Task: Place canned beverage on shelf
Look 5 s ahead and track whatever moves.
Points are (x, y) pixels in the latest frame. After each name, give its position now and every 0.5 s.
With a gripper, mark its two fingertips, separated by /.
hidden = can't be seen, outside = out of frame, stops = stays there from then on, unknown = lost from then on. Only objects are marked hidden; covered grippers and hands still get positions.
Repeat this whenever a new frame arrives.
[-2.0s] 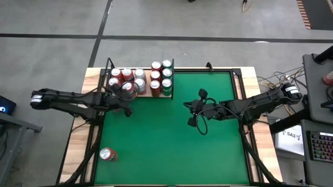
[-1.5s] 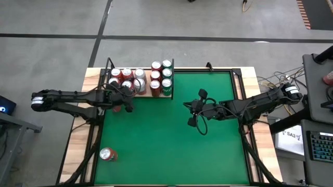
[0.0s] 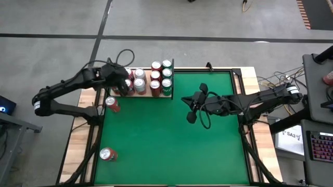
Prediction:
robot's left gripper: (126, 78)/(126, 78) (128, 82)/(128, 82) (129, 86)/(129, 86) (129, 82)/(129, 82) (128, 85)/(128, 85) (128, 85)/(128, 85) (129, 85)/(129, 85) (129, 85)/(129, 85) (128, 84)/(128, 84) (127, 87)/(127, 87) (126, 89)/(126, 89)

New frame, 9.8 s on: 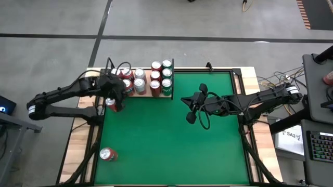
red can with teal label: (109, 154) (109, 154) (109, 154) (109, 154) (109, 154) (109, 154) (109, 154) (109, 154) (109, 154) (110, 154) (120, 153)
robot's left gripper: (128, 96)/(128, 96) (125, 112)/(125, 112) (118, 125)/(118, 125) (115, 144)/(115, 144) (106, 153)/(107, 155) (105, 151)/(108, 161) (105, 146)/(107, 158) (103, 148)/(106, 160) (106, 149)/(108, 161) (107, 150)/(109, 160) (113, 148)/(115, 159)
robot's right gripper: (181, 99)/(181, 99) (181, 99)/(181, 99) (179, 104)/(179, 104) (176, 106)/(176, 106) (176, 111)/(176, 111) (177, 118)/(177, 118) stops

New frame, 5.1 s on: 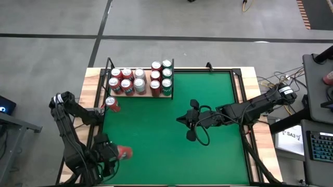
red can with teal label: (122, 153) (137, 128) (133, 97) (127, 64) (123, 60) (125, 65) (123, 64) (124, 65) stops
robot's left gripper: (116, 147)/(118, 158) (129, 124)/(132, 135) (133, 81)/(137, 92) (123, 52)/(129, 60) (117, 50)/(123, 58) (120, 57)/(125, 64) (117, 57)/(123, 63) (120, 58)/(125, 65) (122, 58)/(127, 64) (121, 61)/(126, 67) (120, 61)/(126, 67)
robot's right gripper: (176, 120)/(176, 120) (177, 120)/(177, 120) (178, 120)/(178, 120) (178, 119)/(178, 119) (177, 104)/(177, 104) (177, 96)/(177, 95) (180, 87)/(180, 87) (180, 90)/(180, 90) stops

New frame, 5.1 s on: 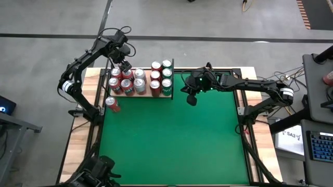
robot's left gripper: (120, 61)/(126, 67) (121, 61)/(126, 67) (122, 62)/(127, 68) (122, 61)/(128, 68) (121, 59)/(127, 66) (124, 51)/(131, 58) (128, 53)/(130, 55) (132, 58)/(132, 58) (132, 60)/(132, 60) (131, 65)/(131, 65) (129, 67)/(129, 67)

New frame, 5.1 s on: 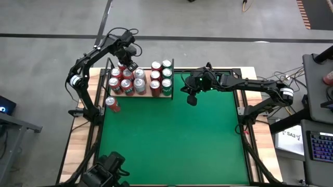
robot's left gripper: (129, 67)/(129, 67) (126, 66)/(126, 66) (128, 59)/(128, 59) (128, 62)/(128, 62) (128, 63)/(128, 63) (127, 64)/(127, 64) (125, 64)/(125, 64) (124, 65)/(124, 65) (123, 65)/(123, 65) (123, 63)/(123, 63) (130, 61)/(130, 61)

